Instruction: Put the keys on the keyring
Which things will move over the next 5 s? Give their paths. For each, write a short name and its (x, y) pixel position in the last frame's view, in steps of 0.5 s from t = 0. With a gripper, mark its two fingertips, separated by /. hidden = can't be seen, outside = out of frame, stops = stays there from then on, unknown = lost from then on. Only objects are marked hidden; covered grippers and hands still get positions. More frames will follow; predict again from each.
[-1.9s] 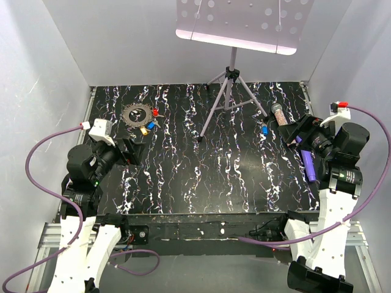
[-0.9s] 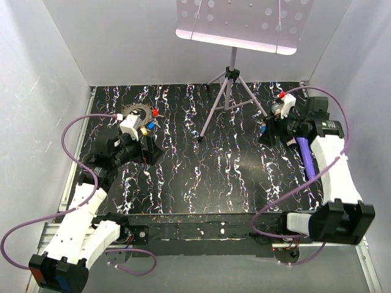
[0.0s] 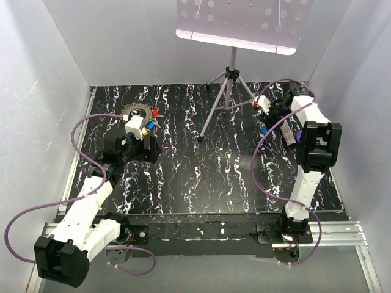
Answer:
key with blue tag: (265, 129) (265, 129) (265, 129) (265, 129) (264, 129) (264, 129) (257, 138) (239, 161) (235, 180) (228, 186) (225, 182)
robot's left gripper: (142, 144)/(161, 149) (141, 144)/(161, 149) (142, 145)/(161, 150) (142, 145)/(162, 150) (142, 145)/(161, 150) (142, 145)/(161, 150) (146, 145)/(164, 151) (188, 154)/(195, 176) (217, 173)/(221, 193) (216, 173)/(218, 186) (216, 174)/(218, 183)
robot's right gripper: (267, 130)/(268, 122) (265, 127)/(265, 121) (263, 128)/(263, 124) (263, 126)/(263, 126) (263, 127)/(263, 127) (263, 128)/(263, 127) (261, 128)/(261, 128) (237, 156)/(237, 156) (239, 178)/(239, 178) (227, 182)/(227, 182) (225, 179)/(225, 179)

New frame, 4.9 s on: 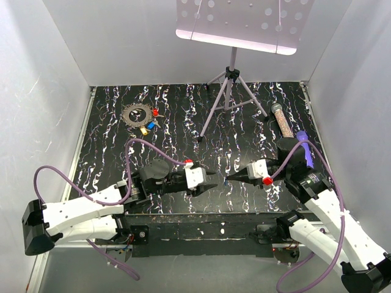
key with blue tag: (225, 182) (225, 182) (225, 182) (225, 182) (225, 182) (223, 181) (219, 177) stops
robot's left gripper: (216, 174)/(218, 184) (222, 175)/(223, 181) (224, 177)/(225, 183) (224, 178)/(225, 182) (226, 179)/(226, 180) (225, 177)/(225, 178) (217, 170)/(217, 171) stops
robot's right gripper: (225, 178)/(225, 178) (225, 179)/(225, 179) (225, 179)/(225, 179) (225, 179)/(225, 179) (225, 179)/(225, 179) (225, 179)/(225, 178) (224, 178)/(223, 169) (221, 175)/(221, 171) (220, 172)/(219, 168) stops

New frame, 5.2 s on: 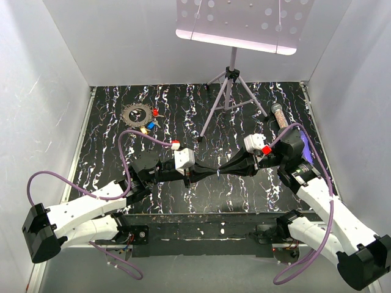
key with blue tag: (218, 175) (218, 175) (218, 174) (222, 173) (240, 175) (256, 183) (254, 184) (249, 180) (247, 178) stops
robot's left gripper: (217, 170)/(217, 171) (217, 170)/(217, 171) (217, 170)/(217, 171) (211, 159)/(215, 174) (174, 143)/(189, 163) (169, 148)/(184, 168) (167, 147)/(182, 167) stops
robot's right gripper: (219, 171)/(219, 169) (219, 171)/(219, 170) (218, 170)/(218, 170) (219, 170)/(219, 170) (240, 168)/(240, 168) (258, 184)/(258, 184) (253, 181)/(253, 181) (247, 175)/(247, 175) (244, 173)/(244, 173) stops

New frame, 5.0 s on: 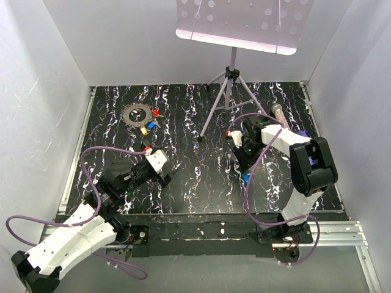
robot's left gripper: (164, 147)/(179, 168) (164, 148)/(179, 168) (150, 136)/(169, 141) (128, 126)/(144, 119) (124, 120)/(133, 118) (123, 121)/(127, 121) (126, 126)/(130, 126) (124, 125)/(128, 125) (124, 125)/(127, 125) (126, 125)/(127, 125) (130, 129)/(131, 129)
robot's right gripper: (242, 172)/(243, 171) (241, 169)/(243, 166) (244, 152)/(247, 147) (241, 151)/(243, 146) (241, 153)/(242, 148) stops

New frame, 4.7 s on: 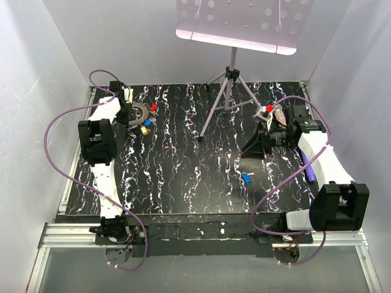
robot's left gripper: (127, 125)/(127, 125) (132, 131)/(133, 130) (134, 134)/(135, 133) (132, 134)/(133, 134) (130, 134)/(132, 134) (128, 134)/(131, 134) (128, 134)/(132, 134) (125, 133)/(129, 133) (128, 133)/(132, 134) stops

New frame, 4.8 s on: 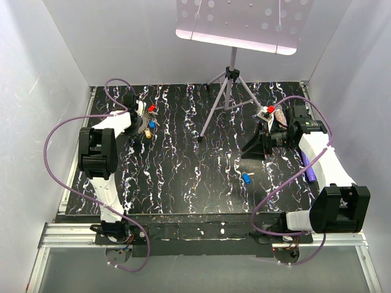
large metal keyring with coloured keys: (139, 121) (139, 121) (139, 121) (139, 122) (140, 123) (142, 130) (151, 145) (167, 157) (183, 163) (189, 162) (194, 159)
robot's left gripper: (127, 135)/(131, 136) (127, 134)/(131, 136) (127, 135)/(131, 136) (127, 134)/(130, 135) (129, 134)/(129, 134) (137, 133)/(138, 133) (148, 138)/(149, 138) (163, 145)/(163, 145) (176, 146)/(176, 147) (188, 145)/(188, 146) (193, 144)/(193, 144)
robot's right gripper: (241, 156)/(241, 149) (241, 156)/(241, 150) (241, 156)/(241, 150) (241, 156)/(241, 150) (241, 156)/(242, 150) (241, 158)/(241, 150) (233, 156)/(231, 148) (220, 134)/(216, 120) (211, 155)/(204, 143) (206, 147)/(202, 138) (203, 145)/(200, 136)

